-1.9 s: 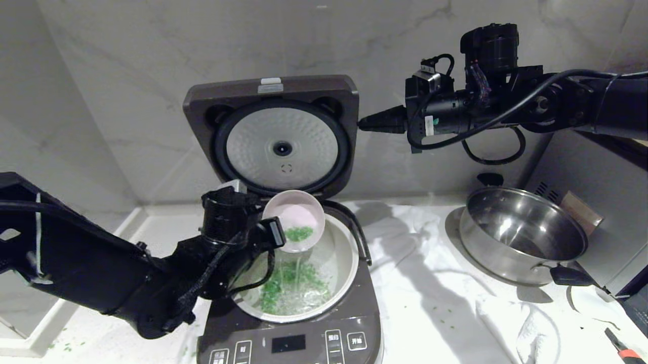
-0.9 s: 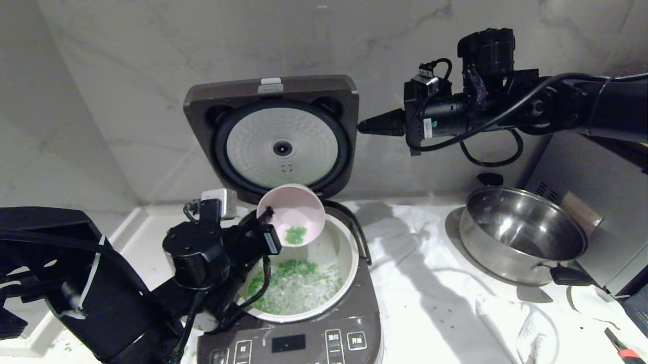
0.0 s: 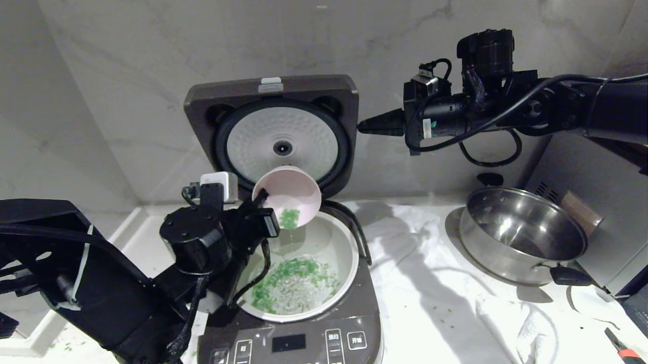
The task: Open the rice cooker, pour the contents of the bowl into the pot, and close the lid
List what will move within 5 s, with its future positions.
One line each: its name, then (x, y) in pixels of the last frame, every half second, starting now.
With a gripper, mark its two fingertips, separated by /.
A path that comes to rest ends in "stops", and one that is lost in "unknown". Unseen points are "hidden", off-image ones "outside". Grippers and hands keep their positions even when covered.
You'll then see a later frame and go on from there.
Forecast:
pink bowl: (287, 198) (283, 180) (280, 185) (276, 185) (272, 201) (287, 227) (294, 262) (296, 244) (292, 243) (288, 265) (272, 197)
robot's left gripper: (259, 192)/(261, 192) (250, 170)/(252, 170) (249, 176)/(251, 176) (245, 182)/(247, 182) (245, 198)/(247, 198) (257, 221)/(259, 221) (264, 242)/(266, 243) (270, 224)/(272, 224) (266, 250)/(268, 250) (272, 249)/(274, 249) (246, 182)/(248, 182)

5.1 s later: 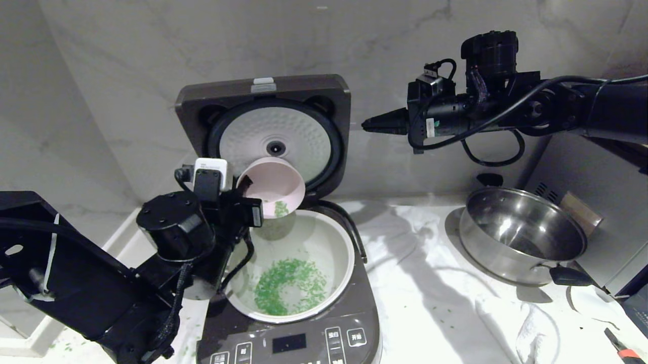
pink bowl: (270, 188) (236, 180) (228, 203) (212, 216) (173, 249) (132, 283) (101, 311) (79, 336) (74, 352) (80, 363) (85, 363)
robot's left gripper: (241, 180)/(243, 180) (202, 173)/(204, 173) (201, 197)/(203, 197) (190, 216)/(192, 216) (148, 264)/(150, 264) (108, 293)/(110, 292) (68, 326)/(71, 326) (45, 356)/(47, 355) outside outside outside
robot's right gripper: (366, 123)/(366, 124) (368, 124)/(368, 125) (368, 124)/(368, 125) (370, 127)/(370, 128) (368, 128)/(369, 129) (375, 127)/(376, 128) (409, 134)/(409, 135) (467, 166)/(467, 168) (540, 249)/(540, 250) (595, 313)/(594, 313) outside

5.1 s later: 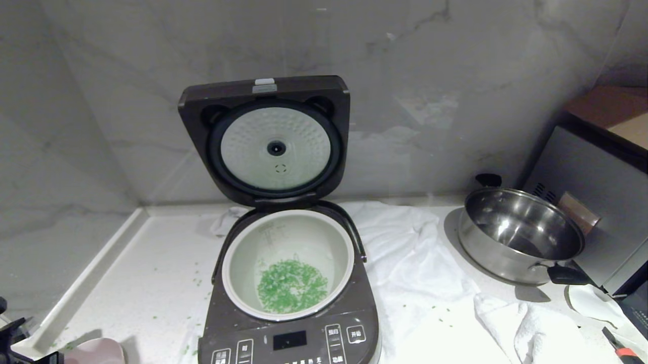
pink bowl: (87, 363) (89, 363) (90, 363) (91, 363) (94, 363) (97, 361) stops
robot's left gripper: outside outside outside outside outside outside outside outside outside/(91, 361) (54, 331)/(106, 311) (82, 287)/(135, 271)

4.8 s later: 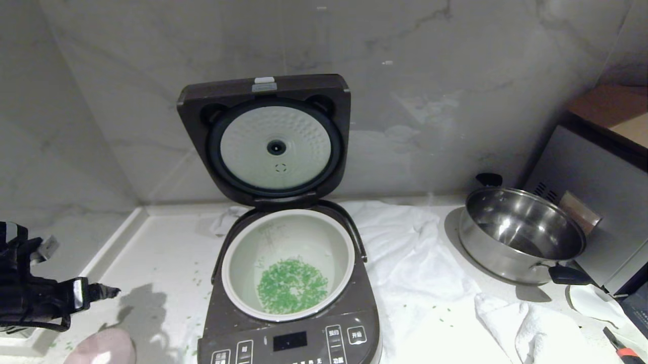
robot's left gripper: (62, 309)/(118, 291) (106, 247)/(149, 241) (70, 234)/(93, 257) outside outside outside outside outside outside outside outside

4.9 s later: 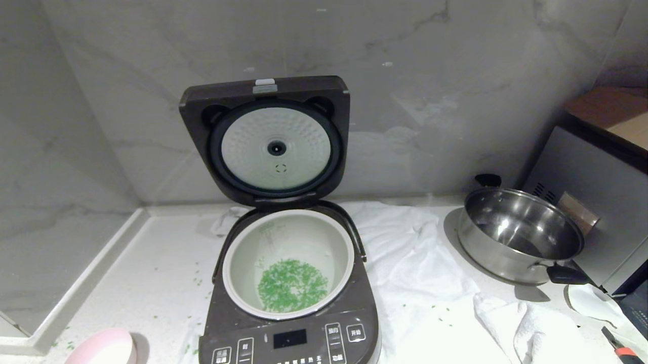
pink bowl: (100, 357) (116, 332) (122, 320) (184, 293) (280, 272) (361, 262) (395, 266) (397, 270) (399, 275) stops
robot's left gripper: outside outside outside outside outside outside outside outside outside outside (36, 294)/(39, 293)

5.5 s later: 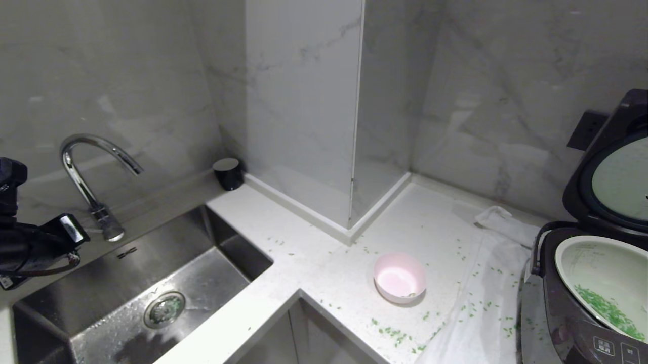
robot's left gripper: (75, 248)/(77, 247) (66, 262)/(78, 254) (64, 244)/(97, 222) (64, 248)/(103, 221) (58, 248)/(99, 220) (58, 247)/(82, 230) (69, 239)/(71, 238) (70, 244)/(71, 243) (77, 240)/(78, 239) (70, 242)/(86, 231) (58, 244)/(91, 222)

